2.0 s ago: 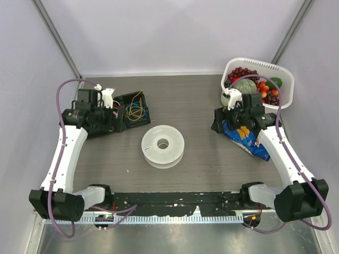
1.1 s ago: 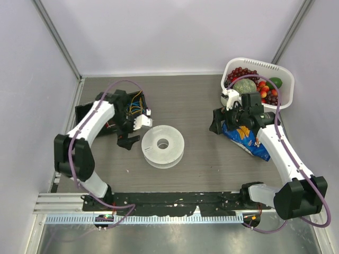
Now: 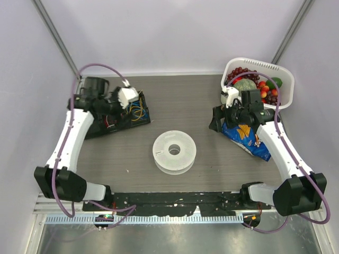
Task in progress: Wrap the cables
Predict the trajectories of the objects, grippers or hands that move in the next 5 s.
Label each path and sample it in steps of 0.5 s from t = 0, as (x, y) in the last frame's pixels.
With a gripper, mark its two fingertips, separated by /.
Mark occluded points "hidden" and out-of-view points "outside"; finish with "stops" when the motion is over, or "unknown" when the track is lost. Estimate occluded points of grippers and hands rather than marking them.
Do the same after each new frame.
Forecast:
yellow cable: (135, 108) (135, 108) (135, 108) (136, 110) (134, 107) (127, 88) (128, 63) (159, 64) (181, 88) (187, 95) (178, 104)
robot's left gripper: (125, 109)/(133, 125) (107, 104)/(118, 110) (129, 108)/(137, 113) (136, 112)/(139, 115) (135, 104)/(135, 104) (120, 60)/(120, 61) (117, 41)/(117, 41) (155, 42)/(155, 42) (177, 66)/(177, 66) (177, 80)/(177, 80) (172, 77)/(172, 77)
robot's right gripper: (210, 127)/(224, 121) (209, 127)/(223, 121) (209, 127)/(223, 121) (209, 128)/(222, 122) (209, 127)/(223, 122) (211, 119)/(225, 112) (211, 117)/(225, 110) (209, 93)/(225, 84) (187, 80)/(204, 67) (199, 63)/(200, 62) (191, 79)/(205, 65)

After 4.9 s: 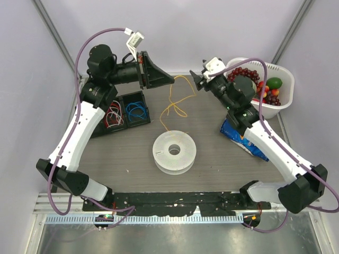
yellow cable: (177, 105) (178, 101) (179, 103) (186, 96) (191, 98) (189, 95) (181, 98) (187, 92) (189, 96) (186, 98) (184, 101)
robot's left gripper: (174, 79)/(174, 79) (172, 73)/(172, 73) (173, 76)/(173, 76) (166, 81)/(167, 87) (160, 92)/(166, 108) (171, 80)/(186, 95) (162, 67)/(170, 69) (134, 80)/(139, 80) (145, 86)/(154, 90) (149, 88)/(155, 98) (160, 102)/(163, 113)
robot's right gripper: (191, 71)/(202, 61) (194, 99)/(206, 84) (187, 85)/(199, 74) (191, 66)/(191, 66) (195, 57)/(195, 57) (194, 62)/(194, 61) (185, 79)/(185, 79) (202, 61)/(202, 61) (202, 55)/(202, 55) (194, 64)/(194, 64) (191, 68)/(191, 68)

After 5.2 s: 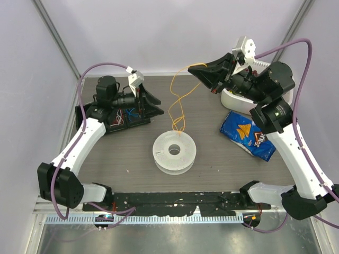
yellow cable: (183, 102) (187, 105) (183, 107) (185, 109) (185, 106) (183, 106) (185, 104) (185, 114) (193, 129) (199, 132) (196, 123)
robot's left gripper: (161, 103)/(164, 111) (161, 106)/(164, 116) (163, 90)/(166, 103) (180, 113)/(177, 129) (182, 108)/(183, 118) (177, 91)/(177, 91) (163, 61)/(163, 61) (178, 82)/(178, 82) (183, 90)/(183, 91) (185, 96)/(185, 96) (162, 87)/(170, 108)
robot's right gripper: (189, 68)/(189, 67) (188, 64)/(188, 64) (185, 72)/(185, 71) (184, 71)/(185, 71) (182, 71)/(182, 71) (188, 75)/(188, 75) (209, 90)/(211, 88) (199, 105)/(205, 94) (188, 109)/(192, 99) (180, 105)/(181, 103) (183, 98)/(183, 98)

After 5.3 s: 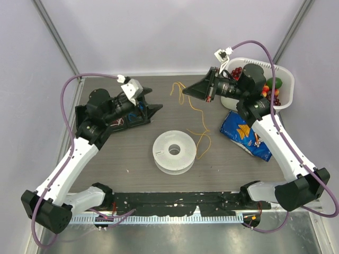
yellow cable: (194, 119) (194, 121) (194, 126) (194, 129) (195, 128) (193, 115) (175, 112) (197, 120) (194, 121) stops
robot's left gripper: (153, 91)/(163, 105) (166, 97)/(170, 104) (169, 101)/(171, 109) (169, 105)/(171, 112) (169, 103)/(169, 103) (157, 66)/(157, 66) (163, 69)/(163, 69) (182, 87)/(182, 87) (183, 84)/(183, 84) stops
robot's right gripper: (183, 91)/(183, 91) (183, 94)/(183, 94) (181, 106)/(181, 106) (180, 111)/(180, 111) (181, 116)/(181, 116) (199, 129)/(199, 128) (211, 115)/(218, 104) (186, 97)/(195, 82) (180, 101)/(186, 91) (178, 96)/(185, 87) (177, 94)/(184, 85)

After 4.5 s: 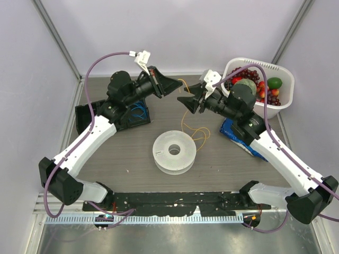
white spool: (174, 152) (174, 152) (174, 152) (174, 152) (174, 152) (174, 152) (175, 152) (177, 151) (170, 150) (162, 152) (164, 152)
yellow cable: (193, 120) (192, 121) (192, 122) (191, 122) (198, 119) (214, 112) (217, 111) (212, 123) (210, 133) (206, 142) (203, 146)
robot's left gripper: (182, 82)/(182, 82) (181, 84)/(181, 84) (180, 85)/(180, 85) (179, 84)/(179, 84) (159, 85)/(173, 85) (145, 128)/(158, 130) (152, 144)/(161, 143) (167, 143)/(167, 142) (161, 148)/(161, 149) (155, 146)/(157, 161) (138, 124)/(146, 142)
robot's right gripper: (178, 97)/(184, 88) (177, 94)/(184, 85) (176, 92)/(183, 83) (179, 88)/(179, 88) (190, 85)/(190, 85) (245, 52)/(245, 52) (243, 55)/(243, 55) (230, 81)/(230, 81) (224, 90)/(224, 90) (197, 123)/(197, 123) (181, 138)/(181, 138)

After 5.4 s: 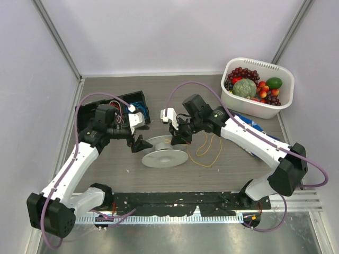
robot's left gripper: (149, 129)/(153, 145) (157, 132)/(159, 144) (161, 137)/(161, 146) (162, 139)/(162, 143) (163, 139)/(163, 144) (162, 140)/(162, 140) (161, 139)/(161, 139) (164, 141)/(164, 142) (164, 141)/(164, 142) (164, 141)/(164, 141) (164, 138)/(165, 142)
robot's right gripper: (172, 143)/(172, 143) (167, 144)/(167, 144) (165, 143)/(165, 142) (165, 143)/(165, 143) (165, 143)/(165, 143) (164, 143)/(164, 143) (166, 145)/(170, 135) (171, 147)/(175, 131) (168, 147)/(170, 132) (168, 141)/(168, 138) (168, 140)/(168, 140)

